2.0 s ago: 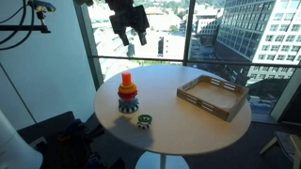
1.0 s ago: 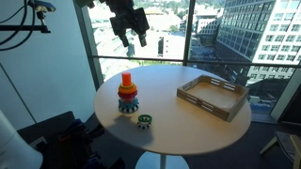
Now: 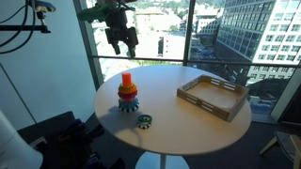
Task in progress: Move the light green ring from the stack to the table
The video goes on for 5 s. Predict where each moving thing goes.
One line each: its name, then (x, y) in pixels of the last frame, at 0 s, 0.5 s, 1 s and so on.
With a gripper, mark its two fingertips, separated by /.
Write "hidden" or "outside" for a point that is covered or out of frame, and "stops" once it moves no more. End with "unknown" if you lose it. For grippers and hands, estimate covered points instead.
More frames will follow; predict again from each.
gripper: (133, 58)/(119, 55) (129, 65)/(116, 63) (129, 68)/(116, 65) (128, 73)/(116, 69) (128, 81)/(117, 75) (129, 85)/(118, 79) (130, 86)/(119, 80) (130, 87)/(119, 81) (130, 88)/(120, 82) (130, 90)/(121, 84) (130, 90)/(122, 85)

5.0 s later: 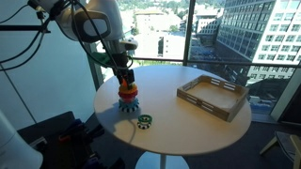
light green ring: (128, 86) (129, 80) (129, 69) (135, 69) (139, 77) (140, 95) (142, 102) (144, 109) (146, 115) (148, 115) (149, 116)
gripper: (130, 90)/(122, 85) (131, 85)/(123, 81) (132, 73)/(124, 70) (137, 67)/(129, 63) (142, 82)/(135, 76) (140, 101)/(134, 93) (145, 109)/(138, 101) (147, 115)/(141, 107) (147, 120)/(141, 112) (147, 120)/(139, 110) (144, 115)/(135, 105)

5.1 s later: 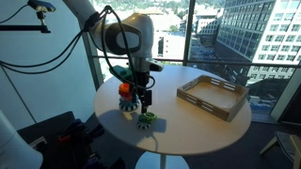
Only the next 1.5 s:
gripper: (144, 113)/(134, 104) (137, 100)/(127, 92) (130, 79)/(120, 75) (127, 63)/(117, 60)

